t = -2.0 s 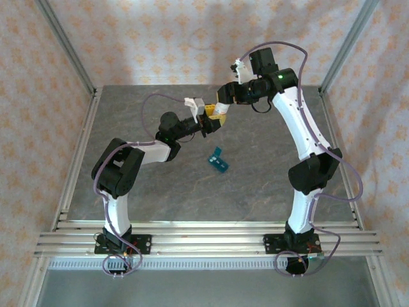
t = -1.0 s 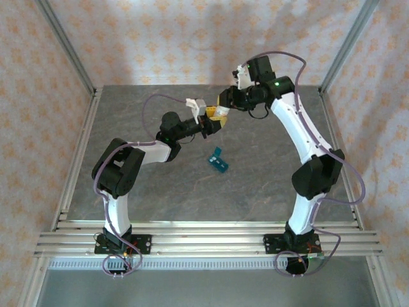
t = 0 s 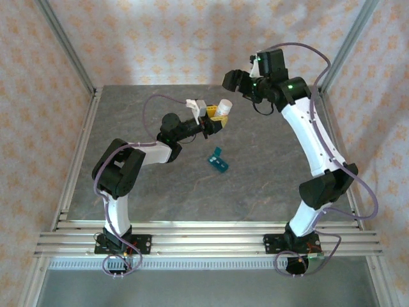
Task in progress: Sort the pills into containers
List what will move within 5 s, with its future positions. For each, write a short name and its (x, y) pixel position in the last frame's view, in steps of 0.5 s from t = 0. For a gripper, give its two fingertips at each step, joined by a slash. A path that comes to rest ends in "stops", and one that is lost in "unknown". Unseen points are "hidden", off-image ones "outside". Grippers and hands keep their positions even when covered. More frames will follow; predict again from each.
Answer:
robot's right gripper: (225, 83)/(242, 90) (220, 98)/(232, 100) (221, 102)/(229, 103) (222, 102)/(228, 105) (219, 91)/(234, 98) (218, 99)/(232, 99) (219, 101)/(229, 101) (220, 103)/(226, 103) (221, 103)/(228, 105) (217, 95)/(233, 100) (217, 106)/(229, 106)

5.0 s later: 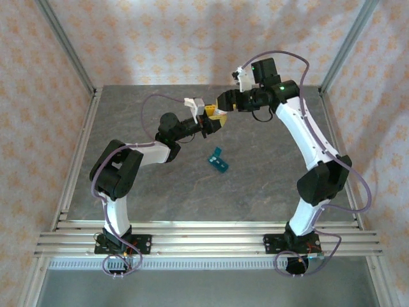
white pill bottle: (220, 110) (220, 110) (220, 109) (220, 110) (222, 109) (223, 108) (222, 109) (222, 109) (221, 110) (220, 111) (234, 122)
robot's left gripper: (222, 109)/(225, 116) (222, 109)/(225, 115) (222, 109)/(225, 115) (222, 109)/(225, 116) (223, 111)/(226, 117) (223, 110)/(226, 117) (222, 110)/(226, 116) (222, 110)/(226, 116) (222, 110)/(226, 116) (220, 110)/(225, 117) (202, 115)/(215, 129)
robot's right gripper: (217, 106)/(229, 105) (217, 107)/(229, 106) (216, 101)/(227, 102) (218, 104)/(225, 104) (221, 104)/(228, 105) (220, 97)/(234, 103) (220, 91)/(236, 95) (217, 99)/(229, 102) (219, 102)/(226, 103) (219, 102)/(226, 104) (234, 101)/(240, 104)

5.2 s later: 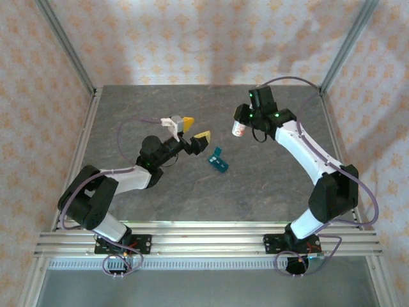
white pill bottle: (240, 127) (247, 139) (249, 143) (250, 146) (251, 146) (251, 146) (251, 146) (251, 146) (251, 146) (251, 146) hidden
robot's left gripper: (194, 119)/(209, 131) (184, 119)/(204, 125) (175, 127)/(196, 134) (171, 125)/(192, 130) (179, 119)/(200, 122) (185, 119)/(206, 121) (179, 114)/(201, 115) (172, 111)/(194, 110) (174, 114)/(195, 111) (176, 115)/(197, 113) (181, 116)/(199, 115)
robot's right gripper: (239, 114)/(246, 116) (246, 128)/(253, 129) (248, 134)/(255, 136) (247, 135)/(261, 139) (240, 128)/(254, 131) (226, 159)/(241, 160) (223, 170)/(239, 168) (222, 171)/(237, 168) (225, 168)/(241, 164) (225, 161)/(241, 160) (224, 158)/(238, 160)

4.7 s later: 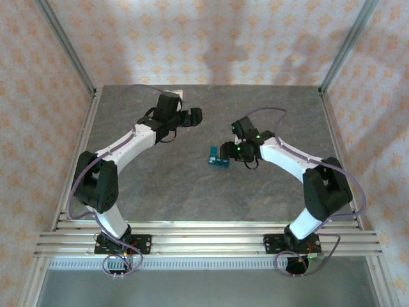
robot's left gripper: (179, 115)/(198, 113) (181, 119)/(199, 119) (187, 120)/(203, 121) (203, 129)/(203, 129) (212, 139)/(212, 139) (213, 143)/(213, 143) (213, 146)/(213, 146) (213, 155)/(213, 155) (212, 158)/(212, 158) (212, 161)/(212, 161) (211, 161)/(211, 161)

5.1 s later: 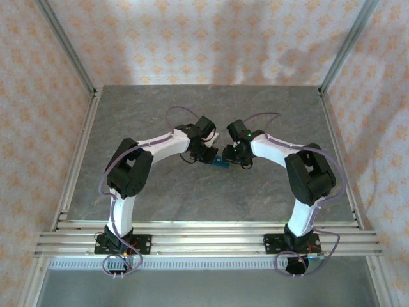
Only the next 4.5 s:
robot's left gripper: (211, 161)/(211, 161) (212, 161)/(212, 161) (212, 160)/(212, 160) (206, 131)/(214, 133) (162, 109)/(187, 112) (135, 125)/(161, 129) (125, 136)/(149, 137) (122, 143)/(145, 143) (126, 141)/(148, 141) (124, 140)/(147, 139)
robot's right gripper: (227, 160)/(238, 162) (227, 160)/(238, 162) (227, 159)/(237, 161) (224, 144)/(236, 146) (264, 106)/(286, 116) (295, 117)/(317, 129) (299, 133)/(320, 145) (290, 141)/(310, 151) (279, 141)/(300, 148) (278, 140)/(299, 146)

